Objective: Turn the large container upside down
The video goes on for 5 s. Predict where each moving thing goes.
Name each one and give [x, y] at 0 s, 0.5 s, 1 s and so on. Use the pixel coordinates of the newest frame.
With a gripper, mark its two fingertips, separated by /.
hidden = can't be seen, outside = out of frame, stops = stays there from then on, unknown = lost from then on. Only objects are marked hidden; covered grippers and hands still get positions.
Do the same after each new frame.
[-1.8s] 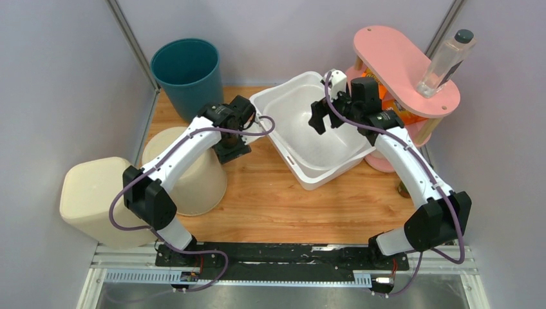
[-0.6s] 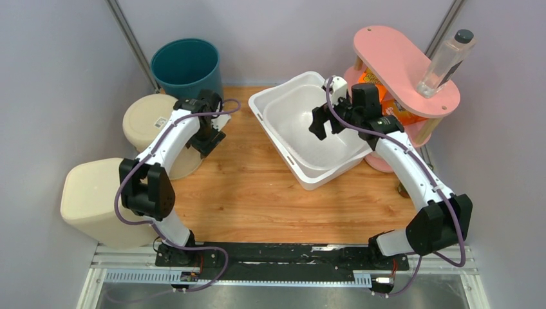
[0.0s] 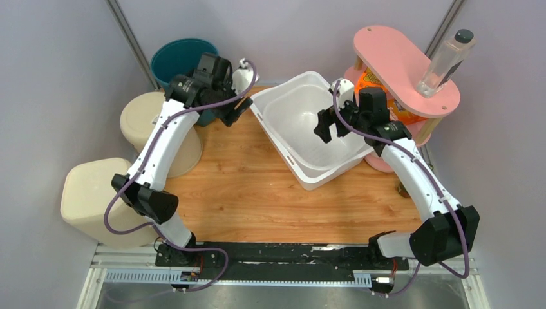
teal bucket: [189, 79] [189, 79] [189, 79] [189, 79] [187, 81] [193, 72] [216, 107] [240, 164] [242, 178] [238, 168] [234, 155]
robot's left gripper: [222, 105]/[235, 120] [207, 83]/[222, 97] [203, 71]/[220, 85] [205, 74]/[214, 82] [208, 78]/[210, 81] [214, 75]/[214, 75] [208, 87]/[208, 87] [228, 155]/[228, 155] [232, 142]/[237, 152] [216, 119]/[224, 129] [208, 112]/[213, 118]

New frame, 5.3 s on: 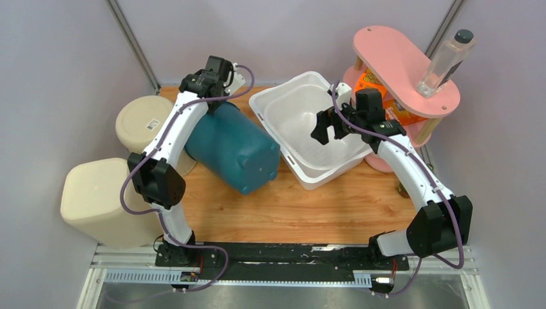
teal bucket: [231, 147] [229, 131] [229, 131] [230, 131] [228, 140] [234, 168] [247, 184] [241, 186] [230, 185] [232, 171] [231, 162]
robot's left gripper: [202, 105]/[205, 108] [192, 102]/[195, 105] [188, 96]/[195, 103] [189, 96]/[197, 103] [194, 102]/[202, 109] [198, 94]/[210, 102] [197, 90]/[211, 98] [203, 133]/[217, 144] [179, 142]/[196, 151] [181, 154]/[198, 161] [181, 151]/[198, 157]
robot's right gripper: [312, 135]/[330, 123] [313, 140]/[331, 129] [312, 141]/[330, 129] [288, 139]/[299, 123] [268, 162]/[268, 141] [263, 142]/[271, 123] [264, 146]/[270, 126] [265, 149]/[267, 140] [234, 141]/[234, 139] [225, 120]/[226, 117] [225, 115]/[231, 103]

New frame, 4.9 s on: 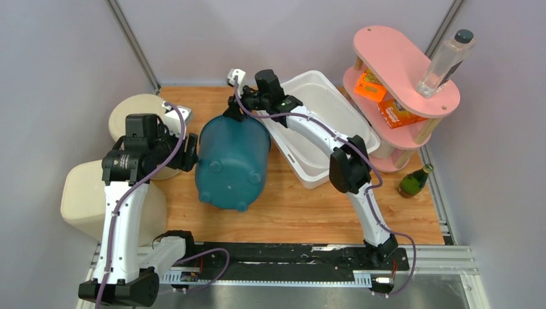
teal bucket: [233, 162] [223, 160] [218, 167] [216, 170] [217, 168] [224, 137] [210, 100] [189, 86] stops
robot's left gripper: [181, 153]/[198, 159] [186, 134]/[203, 145] [195, 141]/[210, 152] [193, 154]/[209, 174] [197, 155]/[208, 178] [209, 122]/[224, 141] [202, 80]/[221, 93] [180, 68]/[201, 78] [177, 56]/[204, 67] [204, 123]/[223, 136] [198, 124]/[218, 138]
robot's right gripper: [225, 116]/[229, 106] [230, 123]/[239, 110] [239, 139]/[249, 127] [245, 104]/[261, 91] [242, 111]/[257, 97] [276, 74]/[296, 58] [296, 95]/[316, 74] [303, 125]/[320, 105] [309, 153]/[317, 131] [301, 164]/[304, 143] [304, 165]/[305, 155]

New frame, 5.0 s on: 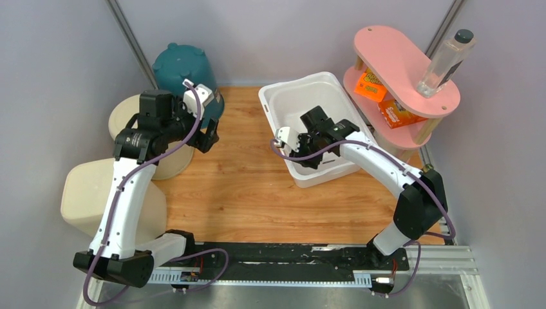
white perforated basket: [317, 127] [316, 120] [314, 105] [311, 110] [306, 124] [302, 109] [301, 108] [295, 101] [272, 84] [235, 84] [217, 117]
large white tub: [317, 130] [316, 129] [312, 128] [312, 128] [312, 128] [312, 128] [312, 128] [312, 122] stops
robot's left gripper: [198, 124]/[218, 138] [201, 124]/[220, 137] [201, 117]/[221, 130] [199, 114]/[220, 128] [196, 113]/[217, 128] [194, 116]/[215, 131] [196, 120]/[216, 135] [195, 124]/[216, 138] [192, 121]/[213, 136] [158, 108]/[187, 127] [120, 107]/[158, 120]
robot's right gripper: [304, 166]/[305, 155] [302, 137]/[302, 137] [299, 88]/[299, 88] [287, 69]/[287, 68] [275, 61]/[275, 61] [262, 80]/[281, 55] [268, 96]/[287, 79] [276, 94]/[279, 92] [272, 82]/[274, 81] [248, 86]/[249, 83] [226, 118]/[226, 117]

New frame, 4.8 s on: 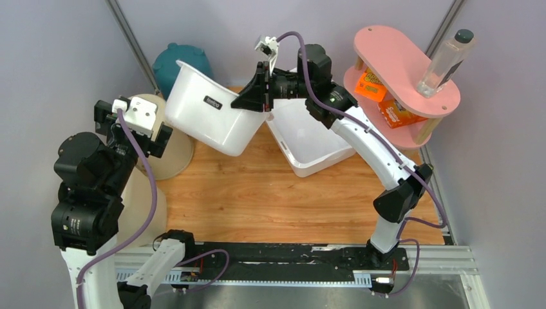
white perforated basket: [217, 108] [218, 130] [219, 152] [216, 167] [214, 169] [215, 168] [225, 177] [225, 178] [221, 178] [216, 178] [211, 178]
robot's left gripper: [127, 106]/[163, 121] [118, 106]/[157, 119] [121, 96]/[159, 110] [131, 94]/[166, 109] [142, 99]/[174, 115] [153, 109]/[182, 124] [154, 113]/[182, 129] [173, 131]/[197, 149] [226, 151]/[239, 167] [258, 155]/[269, 167] [242, 150]/[257, 160]
robot's right gripper: [231, 103]/[232, 101] [227, 137]/[226, 136] [229, 139]/[228, 139] [242, 119]/[244, 125] [238, 125]/[241, 131] [234, 123]/[240, 126] [232, 119]/[239, 119] [234, 105]/[242, 102] [285, 112]/[299, 89] [318, 160]/[325, 133] [307, 179]/[303, 153]

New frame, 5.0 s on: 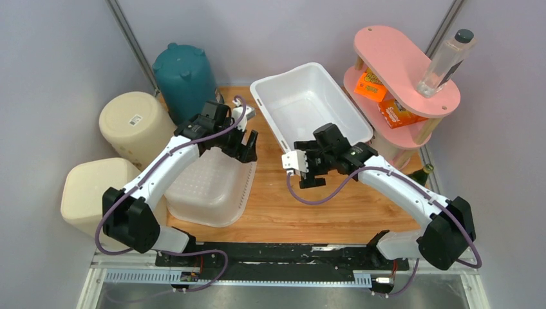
large white tub: [311, 119] [300, 113] [289, 108] [285, 97] [286, 94] [283, 91] [285, 96] [287, 98] [294, 112] [293, 130] [293, 135]
robot's left gripper: [241, 150]/[257, 159] [240, 139]/[256, 150] [227, 124]/[245, 133] [218, 125]/[238, 136] [226, 131]/[244, 140] [232, 127]/[249, 135] [233, 134]/[250, 142] [232, 133]/[249, 141] [227, 136]/[244, 145] [225, 138]/[242, 148] [224, 139]/[241, 149]
robot's right gripper: [306, 179]/[302, 154] [297, 170]/[296, 162] [273, 125]/[274, 122] [286, 83]/[288, 81] [315, 94]/[317, 94] [312, 108]/[329, 110] [292, 86]/[309, 81] [306, 81]/[307, 81] [330, 92]/[331, 92] [327, 127]/[334, 130] [325, 131]/[338, 135]

